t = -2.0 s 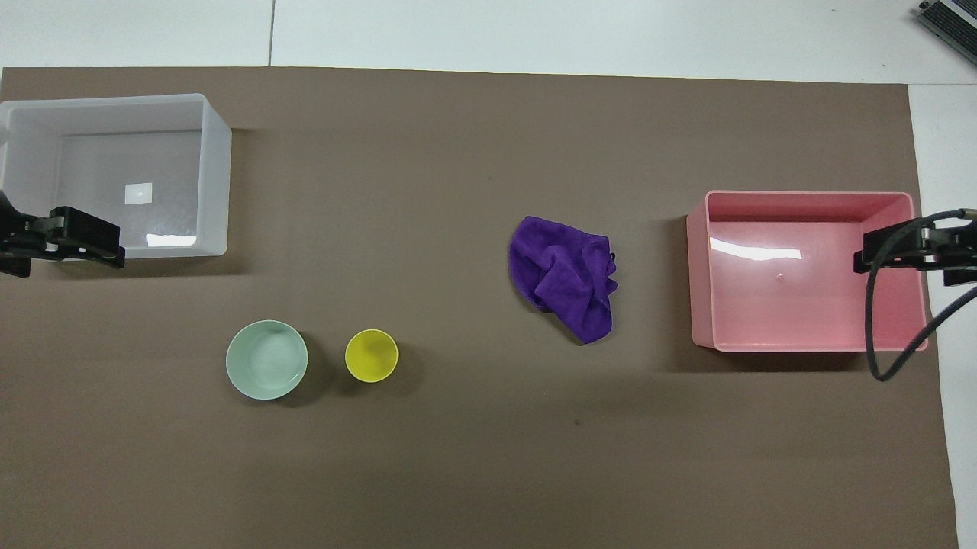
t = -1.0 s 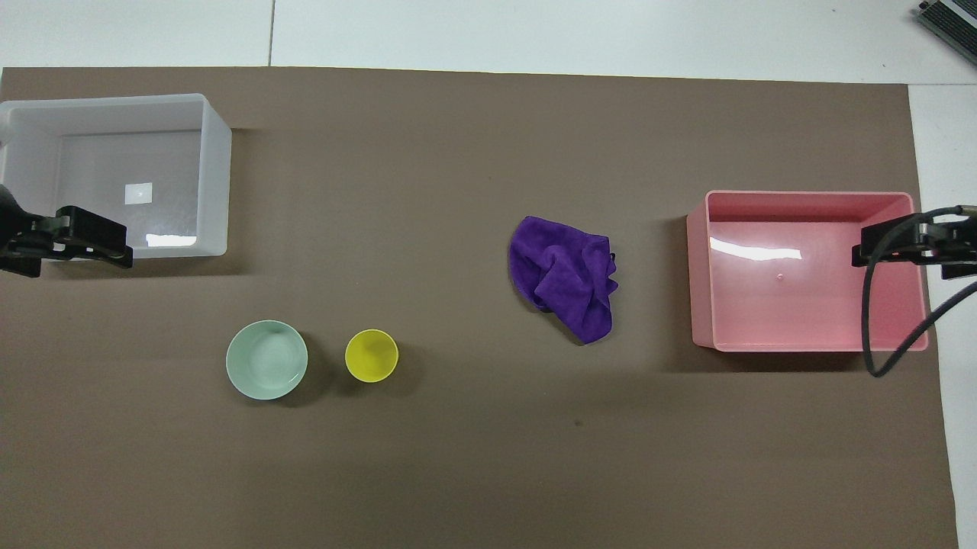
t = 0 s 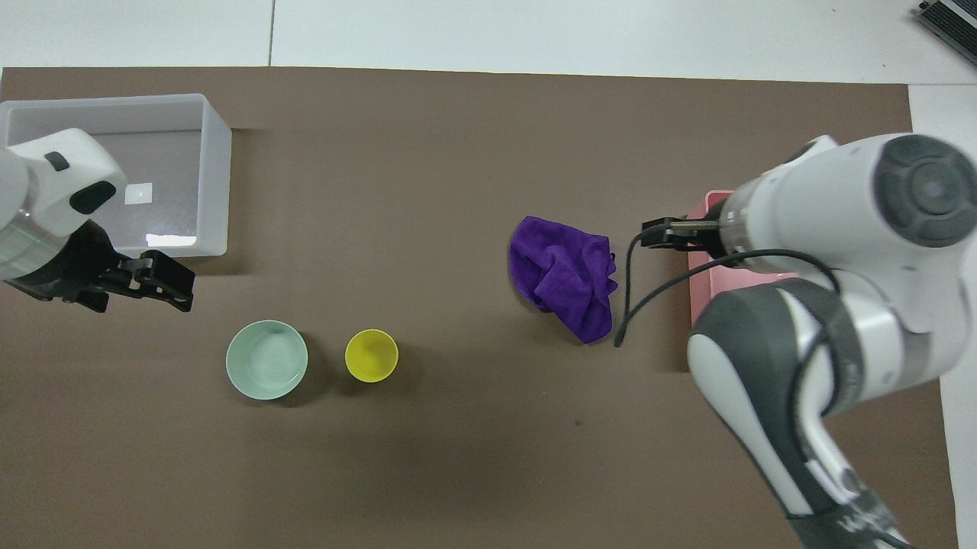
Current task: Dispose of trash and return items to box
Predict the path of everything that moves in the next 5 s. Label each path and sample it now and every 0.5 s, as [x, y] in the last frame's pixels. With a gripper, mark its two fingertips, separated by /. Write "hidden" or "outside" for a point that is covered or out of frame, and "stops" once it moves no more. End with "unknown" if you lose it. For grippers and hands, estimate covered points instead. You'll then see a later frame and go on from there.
pale green bowl: [266, 360] [266, 360] [266, 360] [265, 361] [254, 361] [187, 293] [114, 186] [116, 174] [134, 177] [131, 180] hidden
purple cloth: [565, 276] [565, 276] [565, 276] [569, 276] [601, 276] [692, 257] [806, 264] [788, 264] [780, 271] stops
robot's left gripper: [184, 302]/[105, 303] [235, 316]/[170, 315] [257, 352]/[199, 353] [255, 366]/[229, 366] [228, 363]/[225, 363] [152, 296]/[150, 296] [80, 192]/[78, 193] [90, 185]/[88, 185] [112, 173]/[78, 185] [190, 172]/[130, 180] [281, 251]/[217, 248]
robot's right gripper: [717, 244]/[650, 240] [617, 254]/[563, 251] [605, 257]/[556, 256] [588, 267]/[579, 267] [618, 257]/[613, 256] [727, 230]/[720, 229] [853, 236]/[847, 235] [816, 245]/[810, 245] [823, 246]/[785, 245] [820, 244]/[758, 236] [866, 247]/[792, 237]

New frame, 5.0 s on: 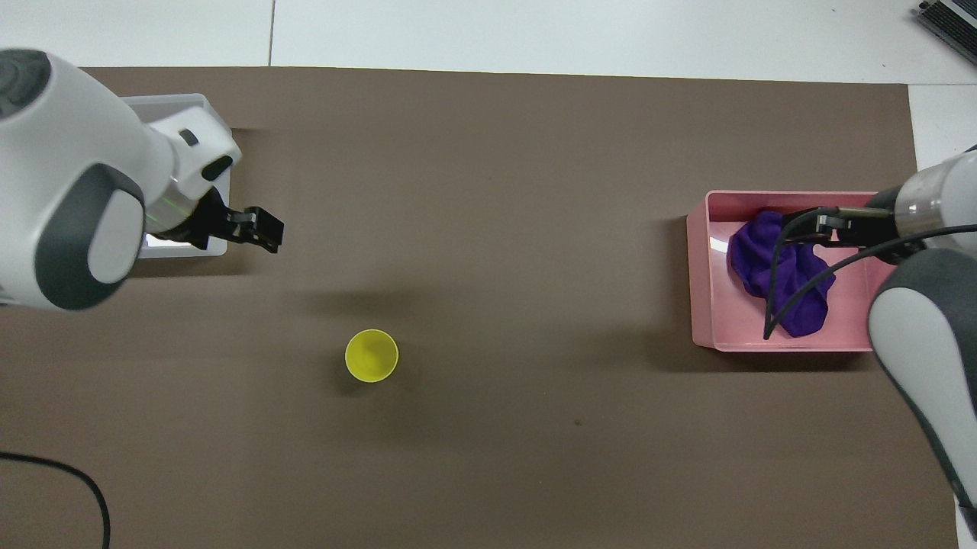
yellow cup: [371, 355] [371, 355] [370, 354] [334, 326] [178, 228] [73, 181] [112, 187] stops
robot's left gripper: [271, 243]/[207, 241] [367, 350]/[311, 340] [357, 360]/[337, 357] [329, 328]/[326, 328] [122, 220]/[119, 221] [50, 184]/[47, 185] [88, 196]/[86, 197] [105, 183]/[74, 191] [78, 156]/[17, 169] [91, 200]/[10, 209] [102, 234]/[16, 242]
robot's right gripper: [859, 247]/[786, 237] [954, 265]/[868, 248] [960, 271]/[873, 255] [961, 270]/[874, 257] [939, 279]/[853, 269] stops

